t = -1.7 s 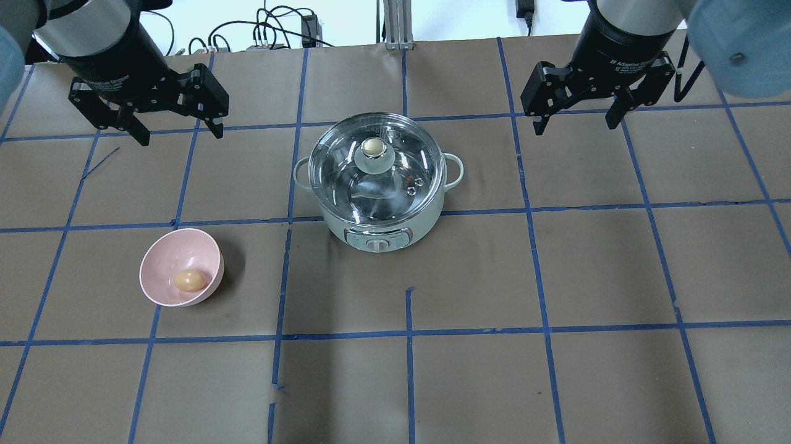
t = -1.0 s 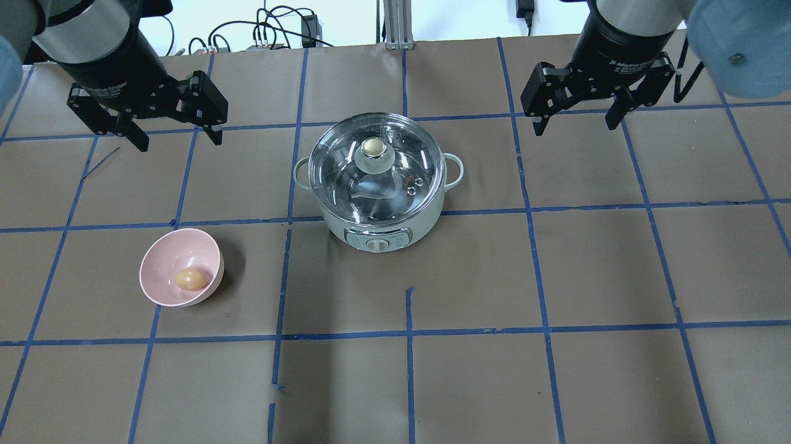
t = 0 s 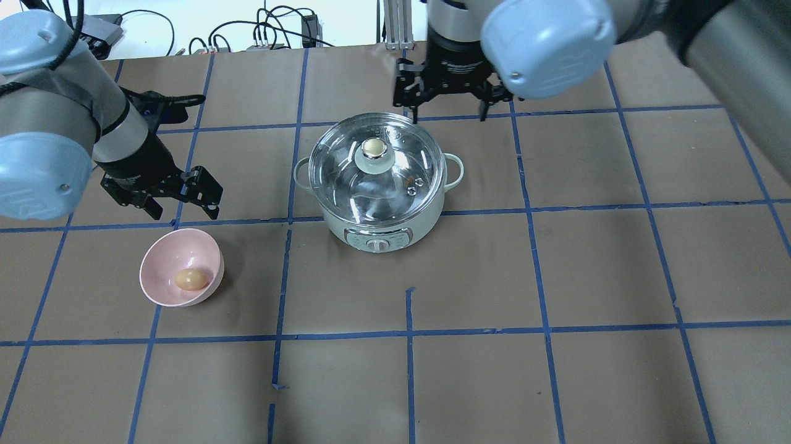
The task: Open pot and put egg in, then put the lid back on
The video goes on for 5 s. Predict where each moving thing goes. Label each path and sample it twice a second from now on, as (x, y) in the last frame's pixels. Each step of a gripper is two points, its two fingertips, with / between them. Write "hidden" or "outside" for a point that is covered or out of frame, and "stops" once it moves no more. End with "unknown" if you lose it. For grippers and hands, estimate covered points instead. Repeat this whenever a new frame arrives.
glass pot lid: (376, 168) (376, 168) (376, 168) (376, 168) (376, 168) (376, 168) (376, 168) (376, 168) (382, 158) (433, 146) (482, 145)
robot's left gripper: (161, 216)/(213, 214) (158, 244)/(202, 251) (163, 252)/(198, 270) (161, 267)/(193, 289) (164, 266)/(195, 288) (167, 261)/(199, 283) (173, 257)/(200, 284) (174, 254)/(195, 285) (176, 256)/(196, 287) (179, 260)/(196, 288) (181, 267)/(194, 283)
robot's right gripper: (418, 120)/(479, 119) (355, 130)/(410, 131) (357, 145)/(409, 145) (353, 143)/(403, 142) (358, 146)/(399, 143) (363, 149)/(393, 146) (358, 152)/(388, 150) (361, 155)/(388, 152) (363, 139)/(392, 137) (416, 116)/(448, 116) (489, 117)/(523, 114)

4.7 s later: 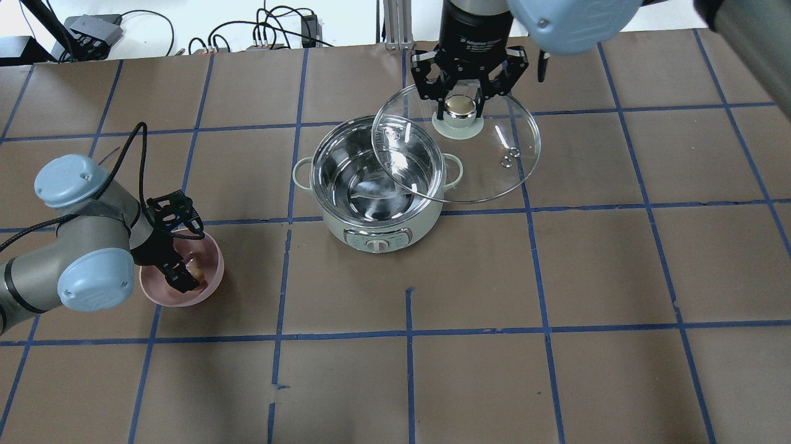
glass pot lid: (456, 142) (497, 147) (537, 152) (557, 155) (556, 153) (556, 152) (555, 152) (555, 152) (554, 150) (553, 150) (545, 151)
brown egg: (193, 271) (190, 267) (188, 264) (183, 257) (175, 233) (196, 193) (257, 164) (308, 159) (341, 165) (356, 164) (362, 156)
robot's left gripper: (179, 263)/(195, 287) (181, 268)/(193, 282) (177, 260)/(190, 274) (176, 254)/(189, 268) (167, 222)/(183, 233) (190, 184)/(211, 191) (250, 157)/(274, 158) (306, 150)/(330, 150) (322, 151)/(346, 151) (276, 129)/(325, 130) (177, 139)/(236, 141)
robot's right gripper: (440, 116)/(473, 115) (514, 117)/(549, 112) (546, 130)/(582, 125) (541, 131)/(577, 127) (540, 130)/(576, 126) (540, 128)/(575, 124) (539, 128)/(575, 123) stops

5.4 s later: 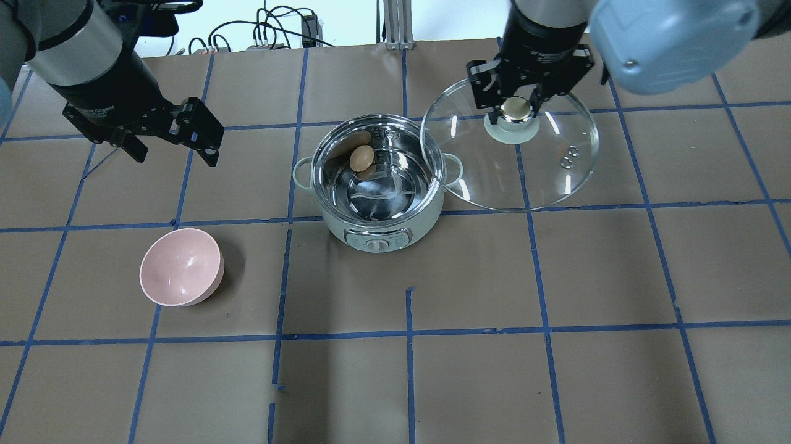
glass pot lid: (509, 143) (405, 142) (374, 157) (370, 165) stops
robot's left gripper: (147, 157)/(213, 160) (147, 154)/(212, 155) (127, 138)/(194, 139) (120, 137)/(188, 137) stops
robot's right gripper: (490, 119)/(524, 114) (381, 118)/(410, 110) (357, 140)/(383, 130) (354, 155)/(377, 143) (353, 154)/(376, 141) (355, 157)/(377, 142) stops

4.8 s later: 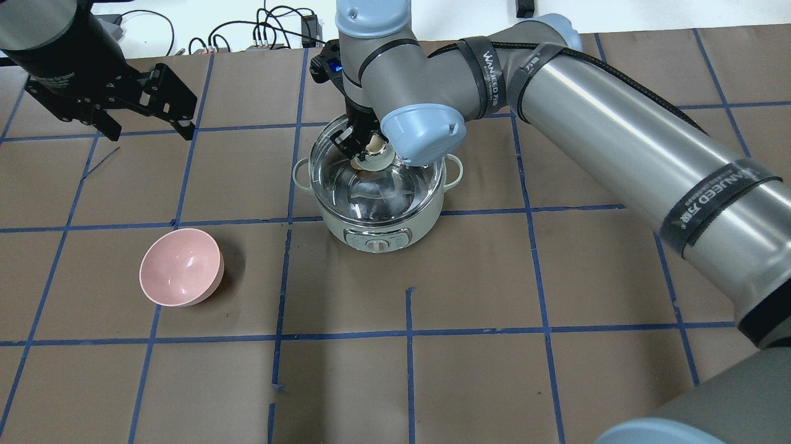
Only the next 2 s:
robot's right gripper: (361, 157)/(382, 142) (361, 157)/(382, 142) (358, 160)/(387, 139) (359, 152)/(392, 131) (432, 122)/(483, 98)

